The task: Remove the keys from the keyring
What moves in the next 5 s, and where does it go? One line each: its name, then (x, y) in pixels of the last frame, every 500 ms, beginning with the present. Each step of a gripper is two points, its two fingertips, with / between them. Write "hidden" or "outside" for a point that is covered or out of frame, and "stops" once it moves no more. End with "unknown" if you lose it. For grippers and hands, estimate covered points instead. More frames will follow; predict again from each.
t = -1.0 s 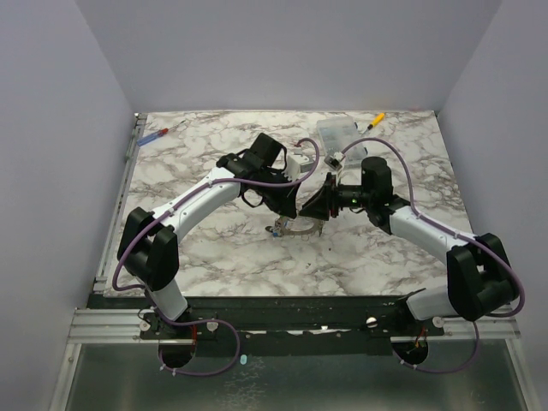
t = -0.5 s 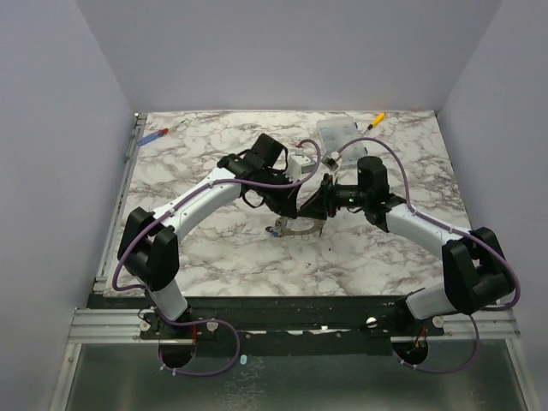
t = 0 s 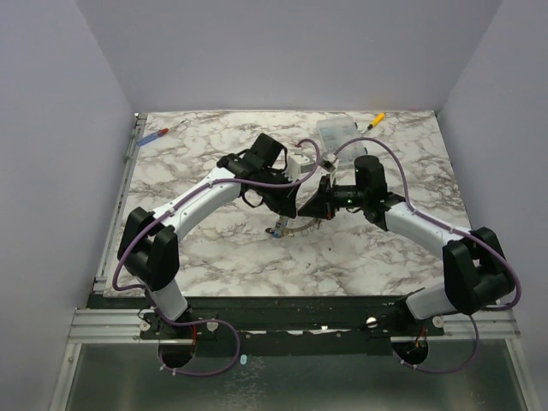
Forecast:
flat metal keyring disc: (301, 223) (309, 223) (308, 225) (308, 225) (309, 223) (305, 219) (304, 219) (302, 219) (300, 219) (305, 222) (322, 229)
key with green tag: hidden (284, 218) (283, 218) (283, 218) (283, 217) hidden hidden hidden hidden hidden (252, 199)
key with blue-and-white tag: (271, 230) (285, 228) (286, 226) (286, 226) (284, 225) (287, 223) (287, 226) (287, 234) (287, 238) (287, 233) (287, 221)
key with blue tag: (277, 234) (289, 233) (290, 230) (290, 230) (289, 229) (286, 233) (287, 234) (290, 239) (292, 241) (298, 245) (317, 257)
silver key with black tag: hidden (279, 233) (277, 231) (277, 231) (278, 231) (277, 235) (278, 238) (291, 246) (295, 249) (294, 245) (293, 235)
robot's left gripper: (295, 215)/(296, 216) (295, 214)/(296, 214) (296, 213)/(296, 214) (296, 213)/(297, 214) (299, 212)/(299, 212) (298, 211)/(299, 212) (297, 211)/(297, 211) (299, 213)/(300, 213) (300, 212)/(300, 212) (286, 199)/(287, 199) (264, 194)/(264, 195)
robot's right gripper: (299, 211)/(299, 211) (302, 213)/(302, 213) (300, 207)/(301, 206) (297, 207)/(299, 204) (299, 209)/(303, 207) (298, 210)/(299, 210) (299, 210)/(299, 210) (305, 213)/(305, 213) (304, 214)/(304, 214) (307, 209)/(307, 209) (319, 211)/(319, 210)

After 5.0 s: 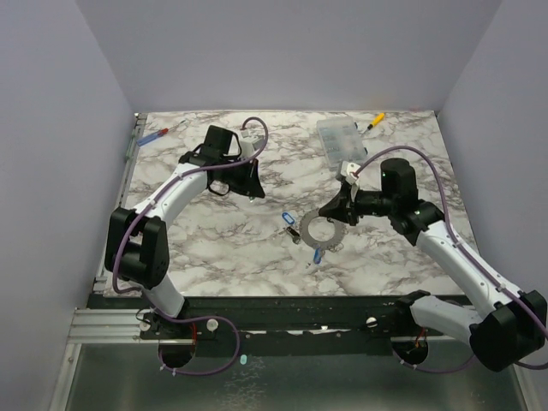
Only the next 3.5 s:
key with green tag: (252, 199) (242, 205) hidden (228, 222) (231, 226) stops
robot's left gripper: (264, 195)/(264, 195) (248, 201)/(249, 202) (234, 209)/(235, 210) (230, 217)/(237, 220) (228, 219)/(237, 223) (228, 227)/(237, 232) (227, 200)/(249, 215) (190, 155)/(216, 165)
robot's right gripper: (319, 211)/(319, 211) (322, 228)/(329, 213) (322, 229)/(336, 206) (323, 229)/(337, 205) (323, 228)/(337, 205) (323, 228)/(337, 205) (325, 224)/(340, 202) (372, 164)/(395, 155)

